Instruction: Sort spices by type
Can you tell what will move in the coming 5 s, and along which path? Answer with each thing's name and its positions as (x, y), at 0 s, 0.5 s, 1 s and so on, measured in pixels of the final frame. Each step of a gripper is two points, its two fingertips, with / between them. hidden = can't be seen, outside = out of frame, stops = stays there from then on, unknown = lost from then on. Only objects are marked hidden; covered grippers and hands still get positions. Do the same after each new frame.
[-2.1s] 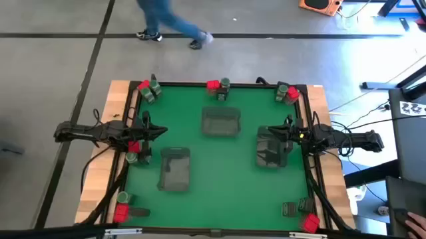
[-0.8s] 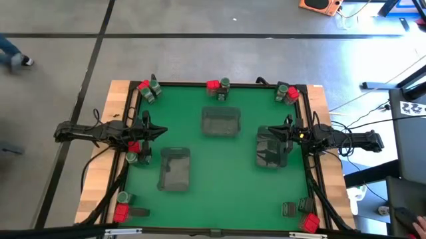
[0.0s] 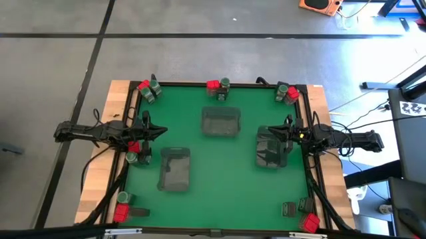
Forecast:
robot's left gripper: (168, 129)/(168, 129) (168, 129)/(168, 129) (168, 129)/(168, 129) (167, 127)/(167, 128) (160, 109)/(161, 109) (157, 101)/(157, 101) stops
robot's right gripper: (267, 129)/(268, 128) (267, 129)/(268, 128) (271, 122)/(271, 121) (276, 113)/(276, 112) (271, 101)/(272, 100) (253, 82)/(253, 82) (237, 68)/(238, 67) (236, 62)/(237, 61) (226, 78)/(229, 75) (222, 83)/(228, 75) (221, 86)/(227, 79)

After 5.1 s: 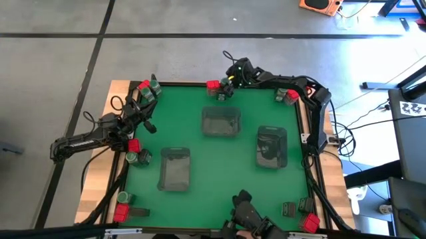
green-lidded spice jar: (224, 87) (224, 87) (224, 86) (224, 84) (224, 85) (223, 89) (222, 97) (221, 107) (222, 112) (224, 113) (225, 114)
robot's right gripper: (221, 86)/(226, 79) (221, 84)/(225, 79) (221, 84)/(225, 79) (220, 81)/(225, 76) (224, 77)/(228, 71) (222, 85)/(225, 79) (217, 97)/(220, 90) (218, 109)/(219, 101) (216, 112)/(218, 104) (216, 110)/(218, 103) (222, 114)/(224, 107)

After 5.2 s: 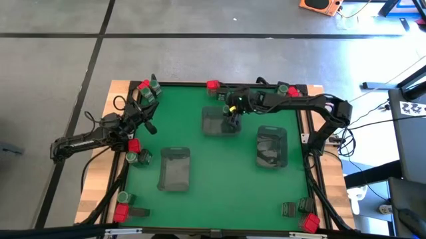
robot's right gripper: (224, 114)/(227, 107) (224, 115)/(227, 108) (224, 116)/(228, 108) (223, 116)/(228, 105) (226, 110)/(231, 99) (231, 100)/(238, 88) (243, 86)/(254, 74) (257, 79)/(269, 69) (264, 82)/(276, 72) (275, 85)/(289, 79) (277, 91)/(291, 86)

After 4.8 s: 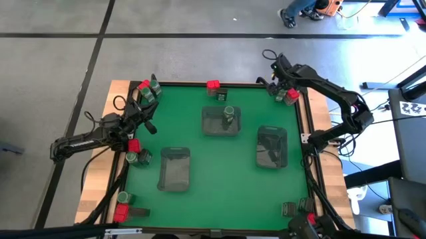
green-lidded spice jar: (281, 93) (281, 93) (281, 93) (281, 93) (279, 93) (266, 86) (244, 91) (239, 102) (234, 114) (230, 123) (230, 124)
robot's right gripper: (276, 88)/(290, 82) (276, 90)/(290, 86) (275, 92)/(288, 88) (277, 91)/(285, 88) (273, 91)/(281, 88) (258, 88)/(265, 84) (241, 91)/(246, 85) (232, 111)/(234, 102) (230, 124)/(231, 115) (229, 127)/(230, 118) (228, 128)/(229, 118)

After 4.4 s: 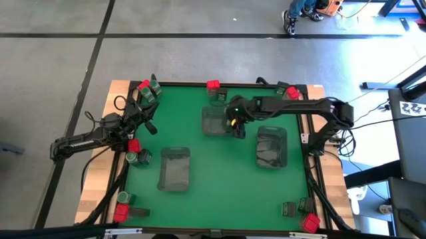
robot's left gripper: (159, 103)/(159, 103) (159, 103)/(159, 103) (158, 101)/(160, 104) (150, 92)/(159, 99) (151, 82)/(161, 88) (141, 84)/(151, 90) (144, 87)/(153, 93) (141, 87)/(151, 93) (142, 89)/(152, 95) (144, 90)/(153, 97) (148, 94)/(157, 101)
robot's right gripper: (230, 126)/(231, 117) (228, 127)/(229, 119) (230, 129)/(231, 115) (230, 122)/(232, 106) (227, 121)/(228, 105) (232, 123)/(233, 109) (233, 126)/(235, 112) stops

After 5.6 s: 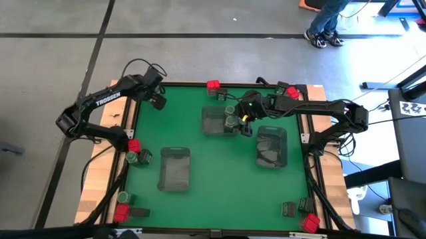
green-lidded spice jar: hidden hidden hidden hidden (197, 106) (210, 111) (216, 114) (221, 116) stops
robot's left gripper: (147, 93)/(156, 99) (150, 97)/(159, 103) (155, 99)/(160, 103) (173, 95)/(177, 102) (194, 101)/(197, 109) (210, 107)/(212, 115) (214, 110)/(216, 118) (218, 109)/(220, 117) (218, 106)/(221, 117) (201, 91)/(206, 102) (163, 80)/(173, 87)

